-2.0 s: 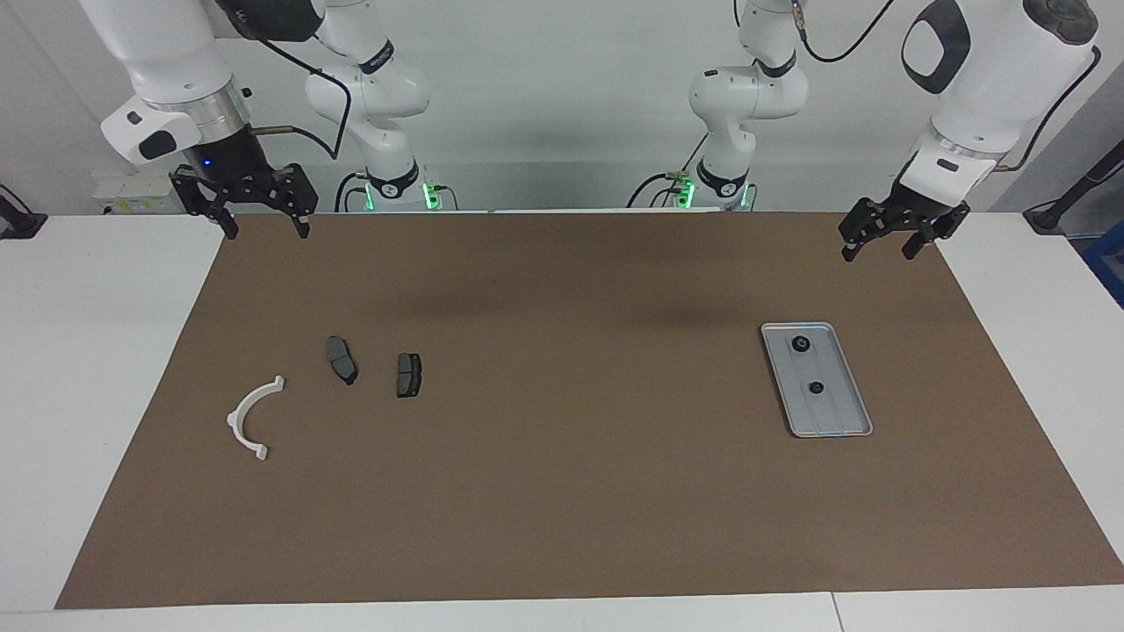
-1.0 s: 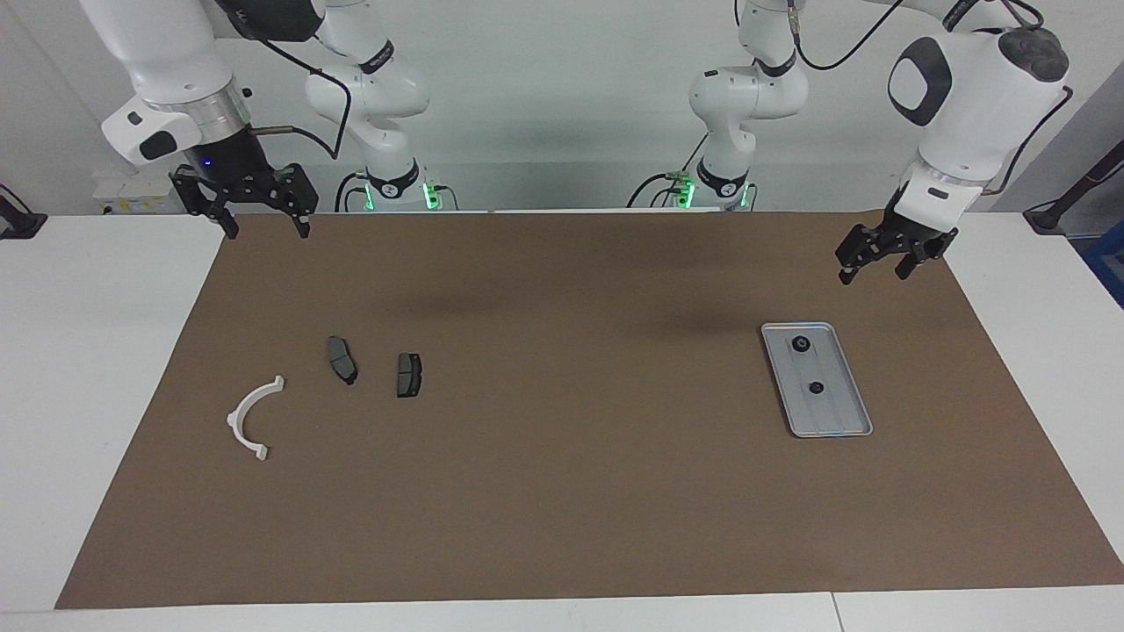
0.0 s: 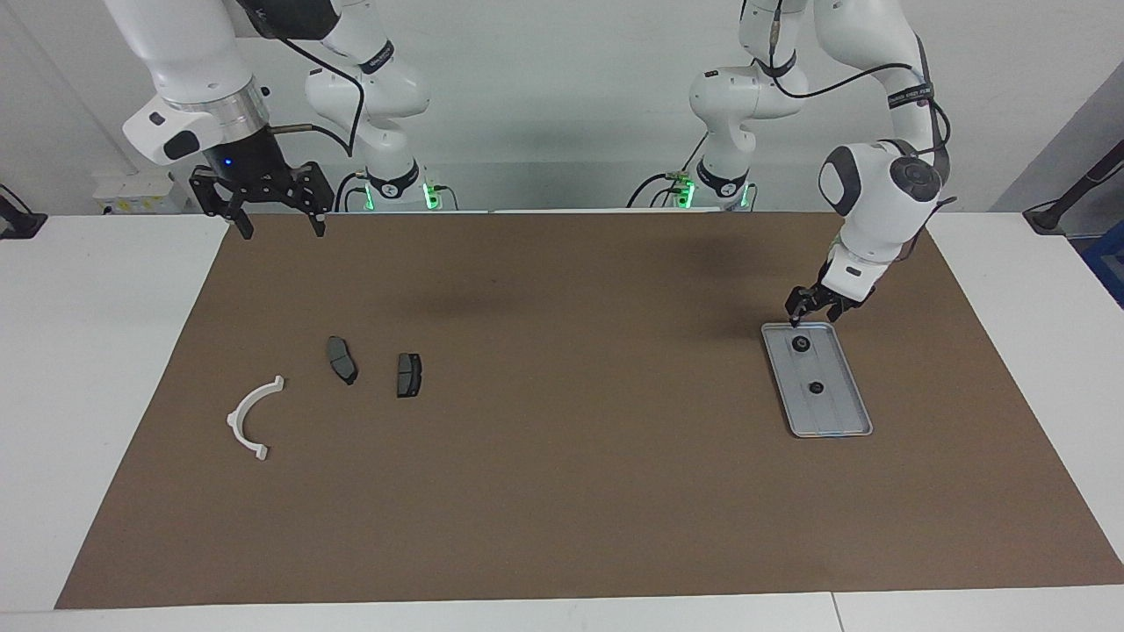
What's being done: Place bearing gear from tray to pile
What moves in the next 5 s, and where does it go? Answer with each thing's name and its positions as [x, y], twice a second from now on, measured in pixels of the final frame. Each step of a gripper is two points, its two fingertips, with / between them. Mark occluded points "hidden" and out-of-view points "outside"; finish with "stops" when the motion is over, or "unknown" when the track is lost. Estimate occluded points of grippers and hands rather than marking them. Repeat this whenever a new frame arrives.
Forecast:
larger black bearing gear: [801, 344] [801, 344] [801, 344] [801, 344] [799, 344] [790, 341] [702, 341] [625, 366] stops
robot's left gripper: [797, 324]/[831, 318] [791, 344]/[821, 338] [790, 347]/[820, 341] [791, 347]/[816, 343] [792, 349]/[813, 345] [790, 347]/[805, 343] [676, 348]/[691, 341] [618, 380]/[632, 372] stops

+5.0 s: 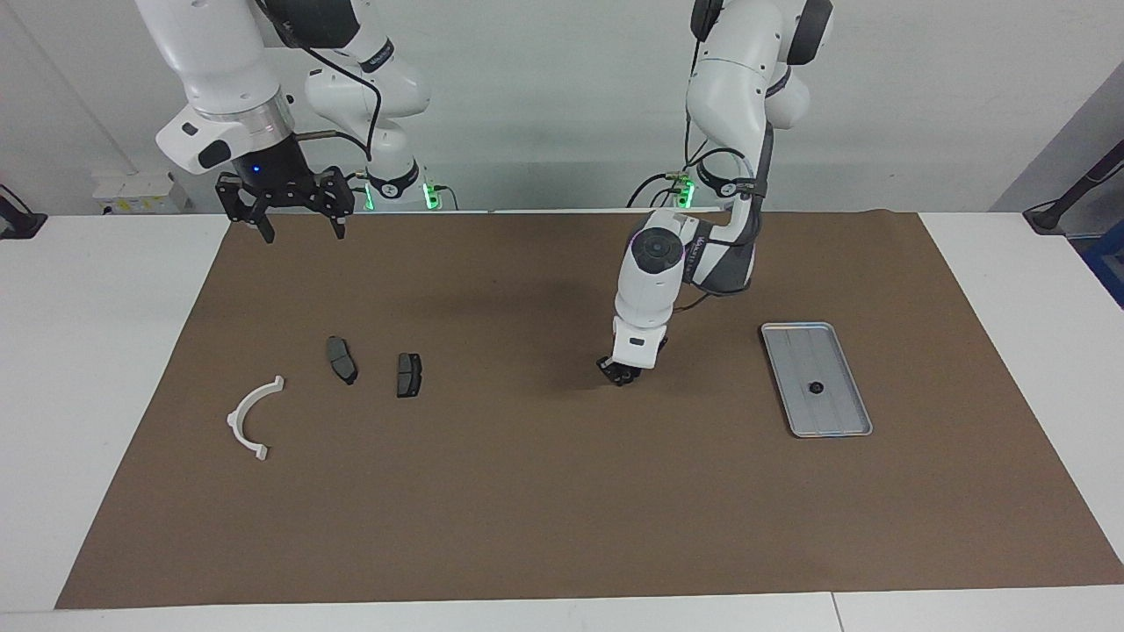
larger black bearing gear: [625, 374] [625, 374] [625, 374] [625, 374] [625, 374] [625, 374] [625, 374] [625, 374] [627, 375] [620, 377] [492, 374]
robot's left gripper: [619, 385]/[634, 375] [629, 385]/[666, 362] [761, 358]/[803, 340] [811, 368]/[851, 356] [813, 390]/[848, 382] [807, 391]/[837, 384] stops
robot's right gripper: [273, 238]/[338, 234] [286, 236]/[350, 234] [418, 248]/[475, 256] [537, 313]/[586, 329] [588, 358]/[632, 377] [607, 360]/[650, 378] [609, 362]/[652, 381] [612, 368]/[648, 383] [619, 374]/[641, 383] [615, 381]/[631, 388] [499, 372]/[520, 376]

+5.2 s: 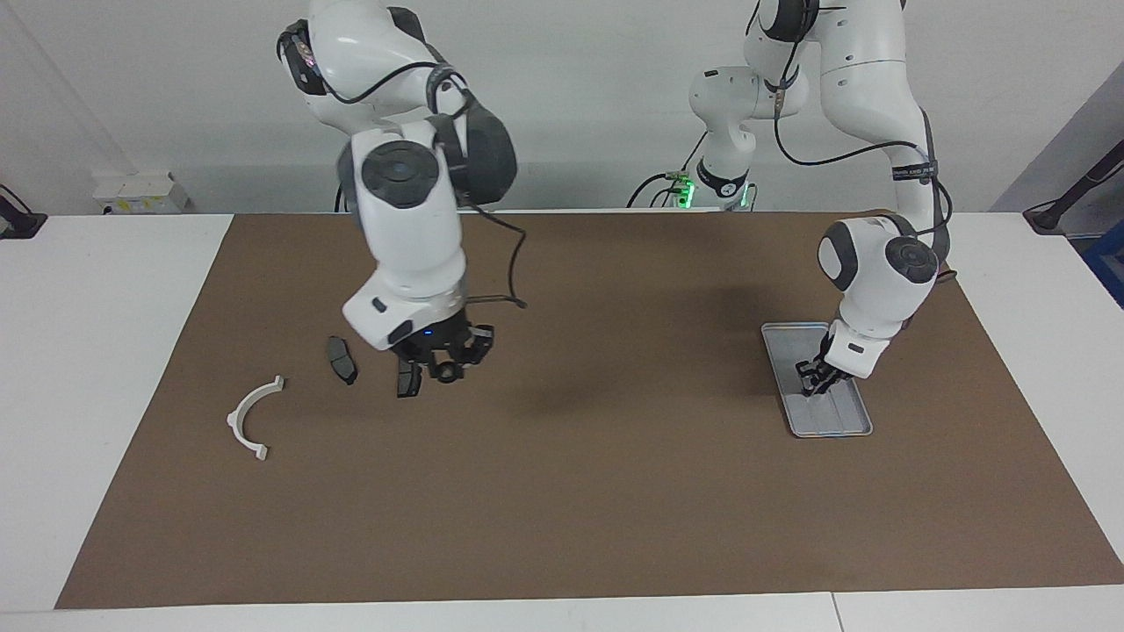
larger black bearing gear: [446, 372] [345, 416] [337, 443] [336, 454] stops
smaller black bearing gear: [813, 388] [758, 382] [664, 373] [619, 376] [609, 386] stops
robot's left gripper: [811, 393]/[824, 390] [807, 391]/[817, 388] [682, 373]/[692, 368] [611, 392]/[621, 386] [607, 394]/[617, 388] [611, 400]/[639, 382] [772, 335]/[813, 309] [846, 277]/[892, 258] [843, 270]/[889, 253] [839, 258]/[888, 244] [839, 258]/[888, 245]
robot's right gripper: [426, 374]/[449, 375] [299, 440]/[323, 435] [318, 453]/[339, 448] [329, 457]/[348, 452] [327, 452]/[366, 446] [362, 387]/[419, 383] [467, 336]/[520, 346] [553, 329]/[599, 347] [582, 361]/[626, 380] [584, 369]/[626, 387] [588, 375]/[625, 390]

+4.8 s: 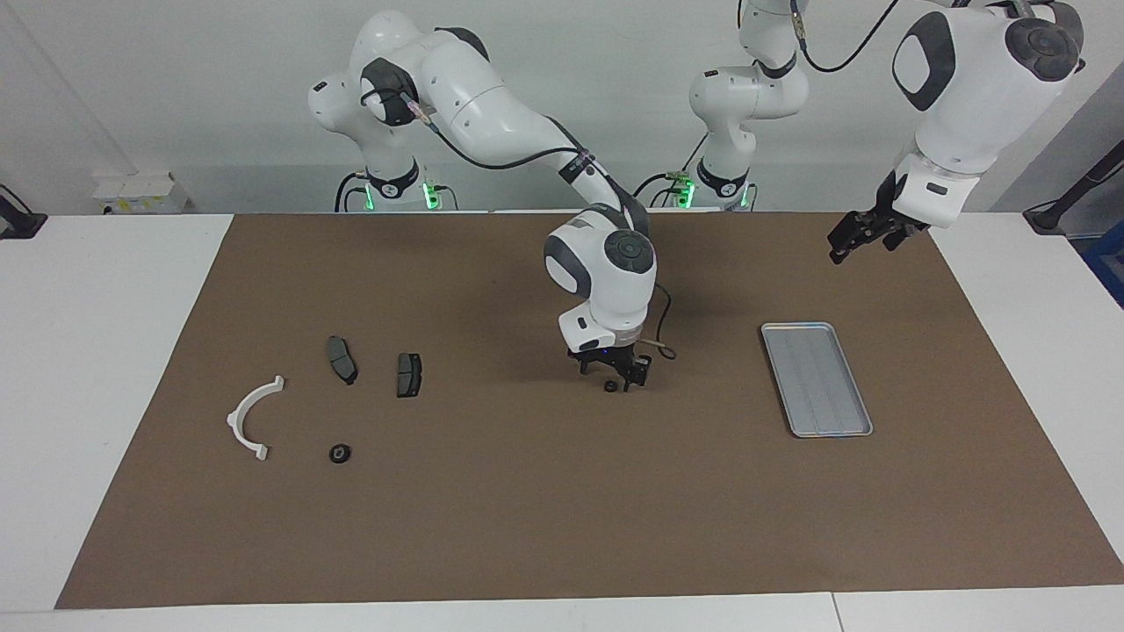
smaller black bearing gear: [609, 386] [609, 386] [598, 390] [510, 404] [405, 428] [391, 436] [399, 440] stops
robot's right gripper: [585, 372]/[625, 389] [599, 382]/[620, 390] [602, 388]/[613, 392] [489, 400]/[503, 402] [364, 430]/[378, 429] [385, 437]/[399, 435] [393, 442]/[406, 441] [386, 441]/[420, 439] [344, 372]/[404, 370] [288, 296]/[353, 292] [225, 261]/[294, 257]

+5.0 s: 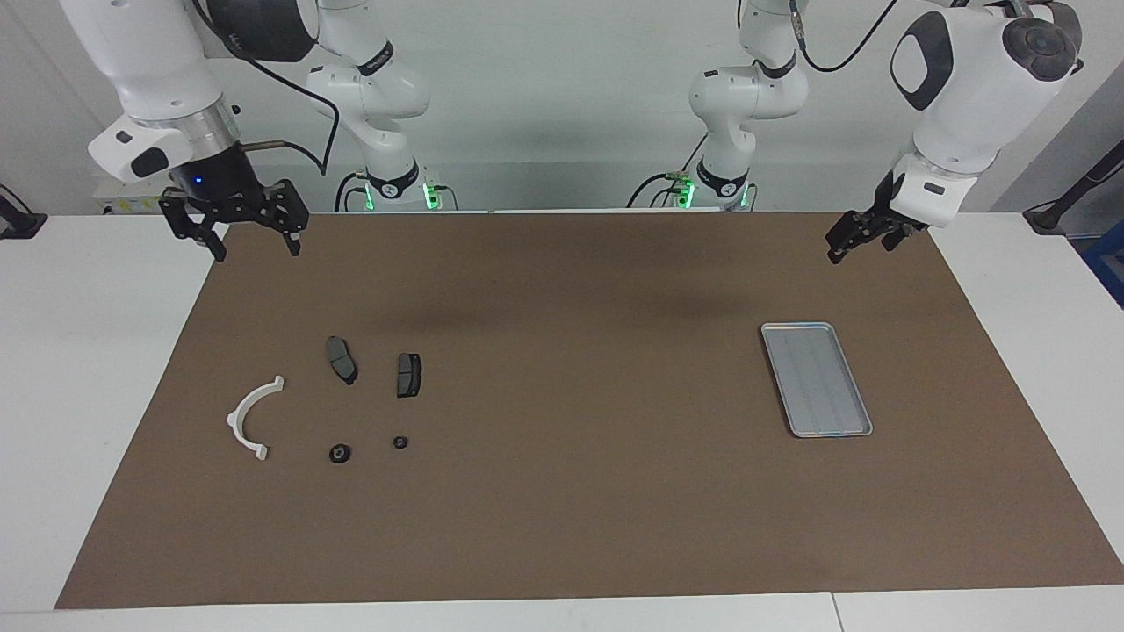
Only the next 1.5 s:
robot's right gripper: [224, 258]/[293, 253] [236, 237]/[302, 237] stops

